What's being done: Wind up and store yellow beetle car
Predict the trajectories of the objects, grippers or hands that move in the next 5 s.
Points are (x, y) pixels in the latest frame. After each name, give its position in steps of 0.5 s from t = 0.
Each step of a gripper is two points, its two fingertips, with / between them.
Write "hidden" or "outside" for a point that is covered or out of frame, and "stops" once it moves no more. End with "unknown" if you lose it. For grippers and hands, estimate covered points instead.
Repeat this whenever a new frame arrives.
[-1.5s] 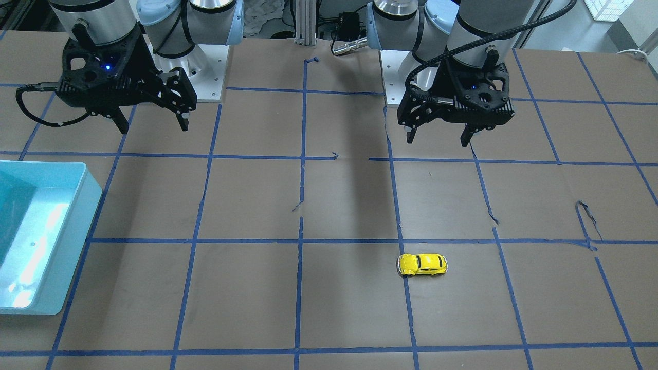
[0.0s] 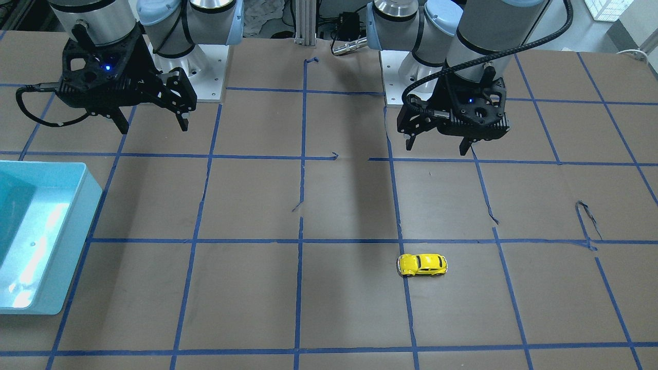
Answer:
robot's left gripper: (459, 152)/(410, 147) (459, 163)/(411, 155) (460, 162)/(412, 155) (461, 149)/(412, 144) (464, 158)/(415, 152) (464, 164)/(415, 157) (465, 169)/(416, 162) (464, 185)/(416, 171) (452, 220)/(416, 192) (445, 254)/(427, 215) (437, 270)/(428, 232)

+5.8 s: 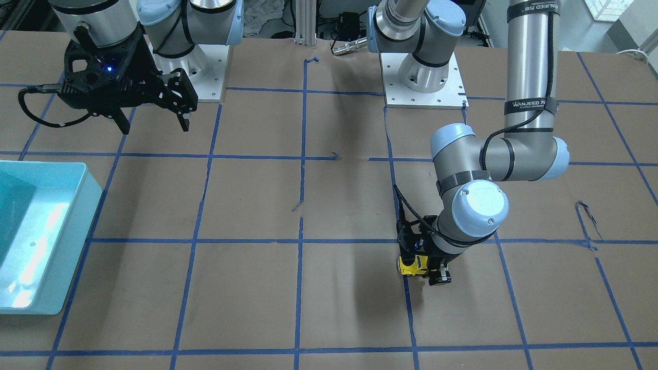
yellow beetle toy car: (423, 265) (423, 265) (431, 265) (440, 265) (456, 264) (470, 263) (438, 265) (392, 267) (245, 277) (127, 286) (107, 288)
robot's left gripper: (426, 275)/(420, 245) (429, 275)/(423, 248) (430, 271)/(426, 254) (446, 272)/(442, 255) (467, 271)/(463, 254) (479, 269)/(475, 252) (487, 274)/(479, 247) (489, 276)/(478, 244) (481, 275)/(471, 243) (475, 260)/(460, 228) (474, 237)/(449, 206)

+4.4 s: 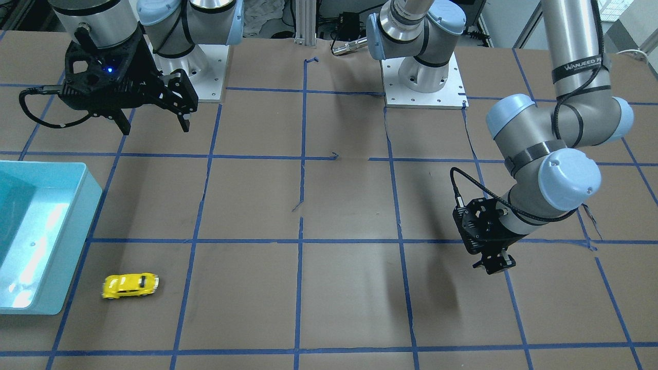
yellow beetle toy car: (131, 286) (111, 288) (99, 289) (99, 289) (99, 289) (99, 289) (99, 289) (98, 288) (95, 279) (93, 269) (75, 259)
robot's left gripper: (476, 264)/(462, 232) (477, 241)/(454, 210) (448, 209)/(417, 179) (444, 170)/(398, 150) (457, 147)/(404, 140) (466, 145)/(413, 145) (469, 150)/(418, 150) (467, 149)/(416, 150) stops
robot's right gripper: (185, 128)/(131, 131) (185, 128)/(131, 131) (183, 143)/(129, 153) (166, 186)/(119, 214) (135, 220)/(105, 260) (119, 251)/(109, 293) (105, 263)/(99, 303) (100, 267)/(95, 302) (102, 276)/(100, 295) (106, 264)/(101, 284) (51, 237)/(42, 258)

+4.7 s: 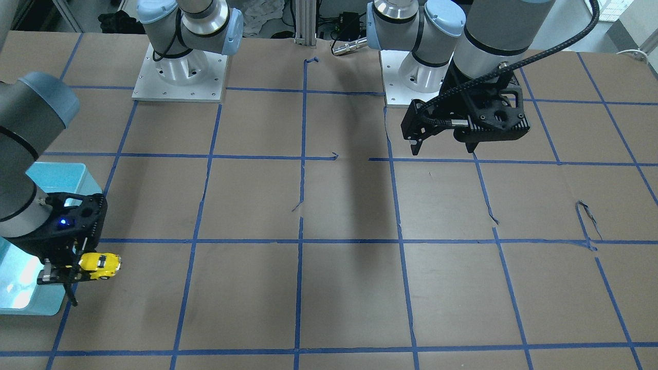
yellow beetle toy car: (92, 266) (66, 255) (40, 243) (22, 235) (27, 237) (32, 239) stops
robot's right gripper: (93, 255)/(87, 276) (32, 230)/(22, 251) (12, 222)/(1, 242) (28, 225)/(18, 243) (33, 226)/(24, 244) (19, 203)/outside outside outside (19, 111)/outside (103, 115)/(51, 148) (172, 116)/(116, 138)

